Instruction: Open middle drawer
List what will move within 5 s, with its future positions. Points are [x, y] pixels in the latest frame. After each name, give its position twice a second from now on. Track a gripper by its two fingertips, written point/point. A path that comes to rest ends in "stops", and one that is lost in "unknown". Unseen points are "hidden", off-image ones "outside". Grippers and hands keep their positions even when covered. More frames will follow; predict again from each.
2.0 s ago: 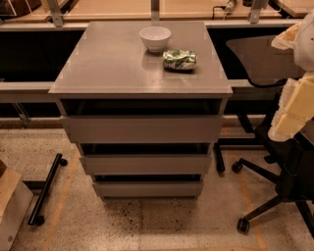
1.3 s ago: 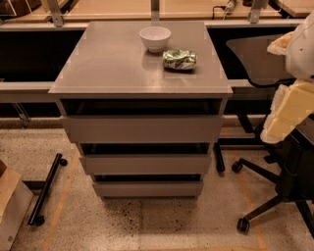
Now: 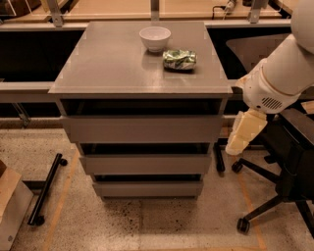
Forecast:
robot gripper: [236, 83]/[231, 151] [217, 101]/[212, 163] [201, 116]/[197, 171] [189, 126]/[183, 177] [187, 129]/[181, 180] [184, 134]/[180, 182] [183, 138]/[181, 184] [181, 141]/[181, 184] [179, 143]/[180, 185] [180, 146]/[180, 187] [181, 149]/[180, 189]

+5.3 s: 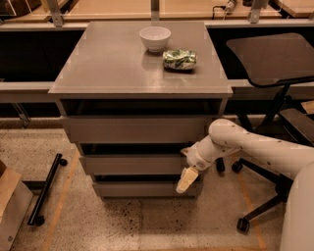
gray drawer: [145, 161] [145, 161] [145, 161] [145, 161] [145, 162] [145, 162] [144, 165] [144, 167] [144, 167] [145, 167] [145, 171]
robot gripper: [181, 151]/[180, 191] [184, 149]/[182, 188] [187, 147]/[184, 185] [189, 149]/[184, 185] [189, 149]/[182, 183] [188, 152]/[181, 178] [184, 159]/[183, 169] [183, 164]/[181, 174] [182, 164]/[180, 175] [184, 161]/[180, 186] [190, 164]/[183, 196]

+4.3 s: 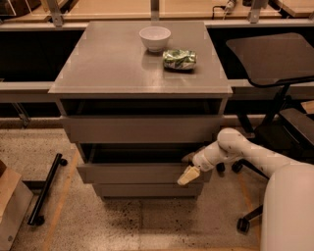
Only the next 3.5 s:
gray drawer: [145, 166] [145, 169] [145, 172] [144, 175] [144, 177] [144, 180] [144, 183] [144, 185]
robot gripper: [182, 160]/[180, 183] [188, 163]/[182, 192] [190, 168]/[184, 199] [189, 175]/[185, 204] [189, 181]/[185, 210] [189, 186]/[185, 215] [189, 191]/[184, 219] [189, 194]/[184, 223]

